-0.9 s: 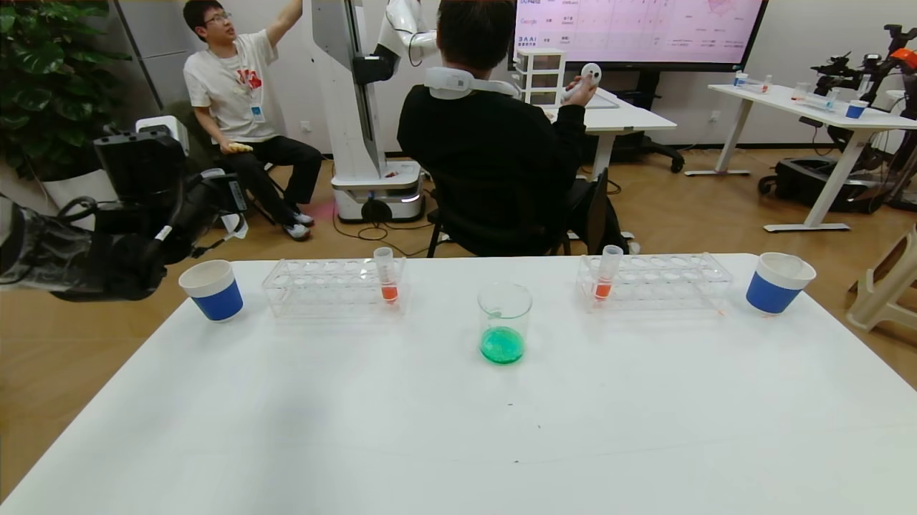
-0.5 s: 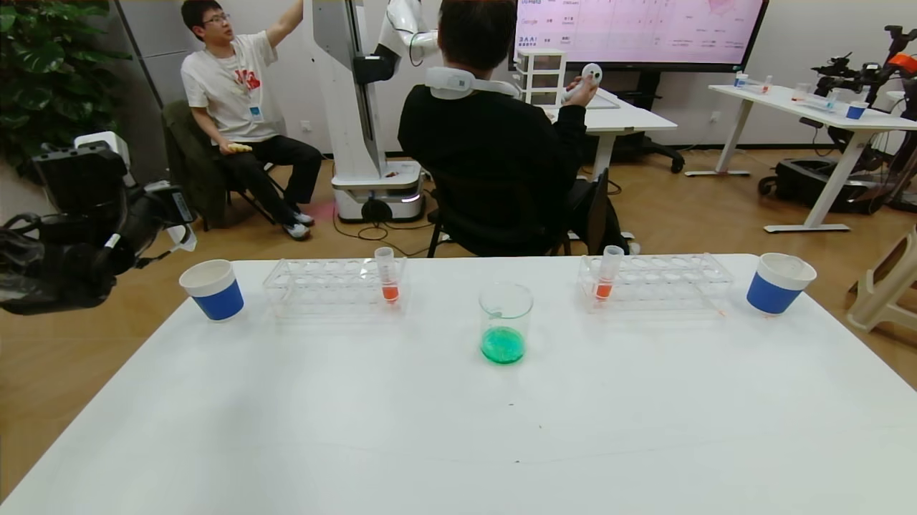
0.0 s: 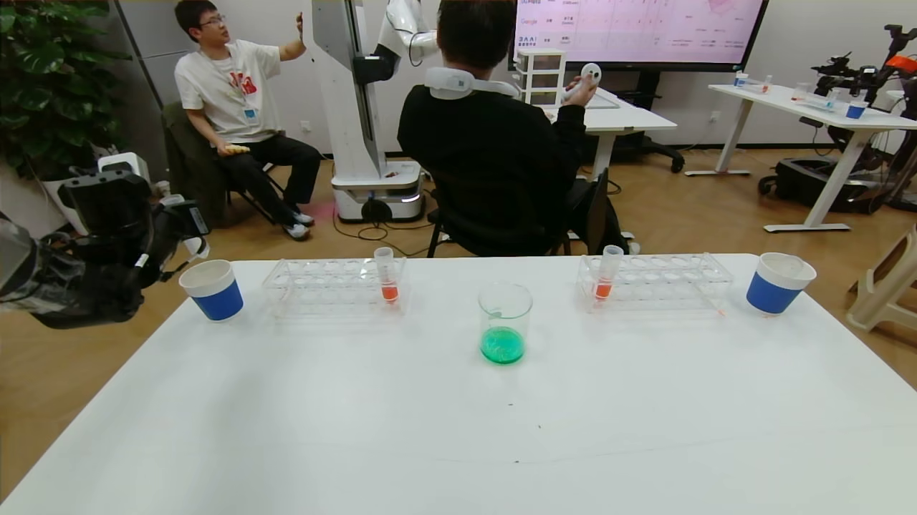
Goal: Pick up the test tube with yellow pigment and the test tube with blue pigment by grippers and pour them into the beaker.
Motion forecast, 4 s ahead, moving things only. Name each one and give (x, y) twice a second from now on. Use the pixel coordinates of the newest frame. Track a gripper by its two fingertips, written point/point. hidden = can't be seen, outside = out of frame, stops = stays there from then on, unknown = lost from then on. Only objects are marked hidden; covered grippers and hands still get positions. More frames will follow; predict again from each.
empty clear test tube: (191, 237) (204, 256) (208, 272) (209, 282) stops
left gripper: (179, 226)/(199, 222) (194, 247)/(215, 242) (192, 256)/(226, 248) (203, 241)/(248, 231) (224, 215)/(282, 206) outside outside outside outside

